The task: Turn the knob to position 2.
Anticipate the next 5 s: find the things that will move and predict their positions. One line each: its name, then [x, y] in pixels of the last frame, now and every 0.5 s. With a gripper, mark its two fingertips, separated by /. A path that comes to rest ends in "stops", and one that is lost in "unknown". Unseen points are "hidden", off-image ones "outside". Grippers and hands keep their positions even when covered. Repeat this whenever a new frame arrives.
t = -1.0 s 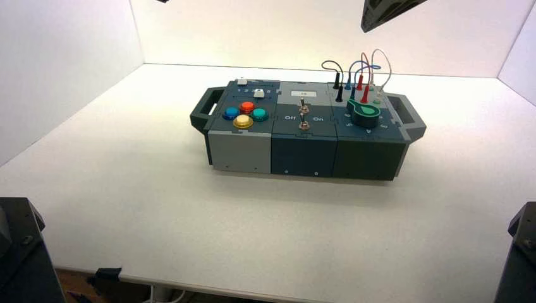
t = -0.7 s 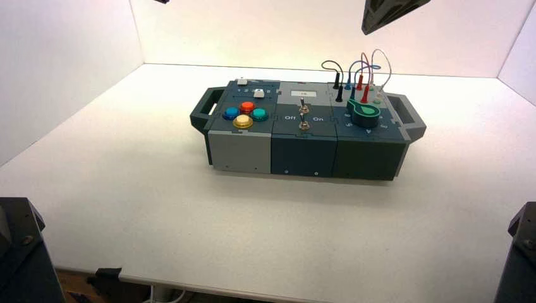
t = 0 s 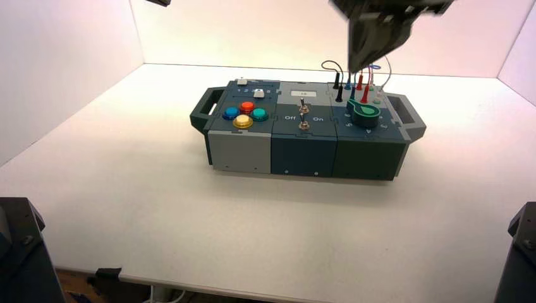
robot's right gripper: [355, 62]/[356, 62] [341, 84]/[341, 84] [346, 93]/[346, 93] [348, 103]/[348, 103] [356, 102]/[356, 102] [358, 101]/[358, 101] [362, 98]/[362, 98] [365, 98]/[366, 98] stops

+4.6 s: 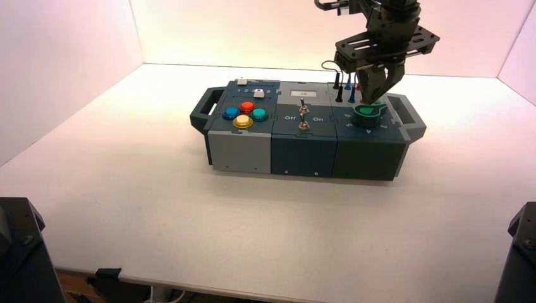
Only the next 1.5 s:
robot's right gripper: [369, 99]/[369, 99] [368, 99]/[368, 99] [364, 89]/[364, 89] [364, 53]/[365, 53]

